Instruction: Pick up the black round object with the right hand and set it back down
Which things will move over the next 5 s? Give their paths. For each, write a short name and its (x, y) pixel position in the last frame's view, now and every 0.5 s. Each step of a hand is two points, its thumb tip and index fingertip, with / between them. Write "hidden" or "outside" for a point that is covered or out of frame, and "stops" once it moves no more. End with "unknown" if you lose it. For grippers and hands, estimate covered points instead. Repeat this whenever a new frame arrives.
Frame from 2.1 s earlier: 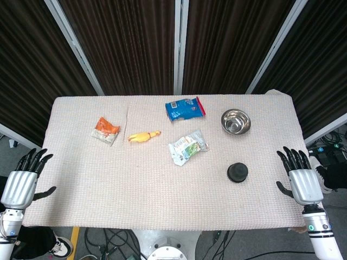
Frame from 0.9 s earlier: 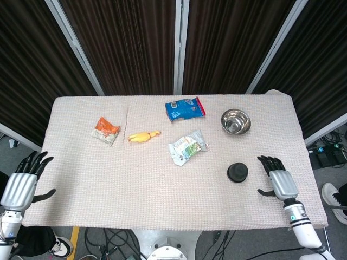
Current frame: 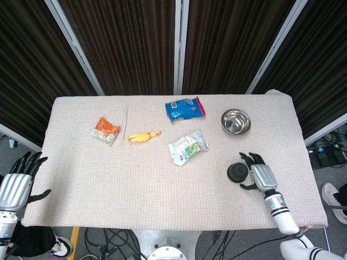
black dice cup cover: (238, 172) (238, 172) (237, 171) (237, 171) (240, 167) (243, 157) (244, 150) (240, 157) (239, 148) (239, 160) (211, 166)
black round base with dice: (237, 173) (237, 173) (236, 172) (236, 171) (239, 168) (242, 158) (242, 150) (239, 158) (237, 148) (239, 160) (211, 167)
right robot hand: (240, 185)/(239, 153) (236, 183)/(236, 152) (234, 182)/(234, 152) (234, 181)/(234, 152) (237, 178)/(236, 152) (240, 169)/(239, 146) (240, 162)/(239, 138) (238, 169)/(235, 146) (235, 161)/(235, 135) (238, 171)/(234, 149) (212, 178)/(205, 157)

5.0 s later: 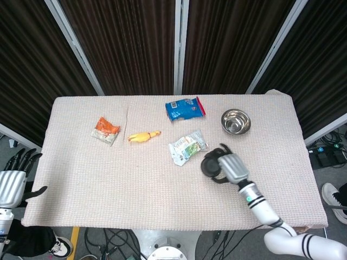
black dice cup cover: (211, 166) (229, 165) (204, 171) (201, 173) (204, 169) (236, 159) (237, 172) (238, 176) stops
black round base with dice: (211, 167) (229, 165) (204, 172) (201, 173) (204, 169) (235, 160) (236, 173) (237, 177) stops
left robot hand: (47, 187)/(42, 154) (49, 187)/(45, 154) (48, 188)/(44, 155) (50, 188)/(47, 155) (48, 189)/(45, 156) (51, 190)/(49, 158) stops
right robot hand: (212, 178)/(205, 157) (229, 176)/(223, 154) (205, 183)/(197, 161) (202, 184)/(195, 163) (205, 180)/(197, 159) (234, 171)/(230, 149) (236, 183)/(232, 162) (237, 187)/(232, 164) (238, 191)/(232, 161) (239, 189)/(233, 158) (238, 186)/(233, 157)

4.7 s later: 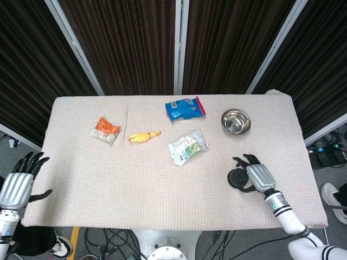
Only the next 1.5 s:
black dice cup cover: (238, 178) (239, 176) (250, 168) (256, 170)
right robot hand: (239, 188)/(233, 158) (237, 185)/(233, 157) (249, 177)/(248, 148) (259, 178)/(258, 150)

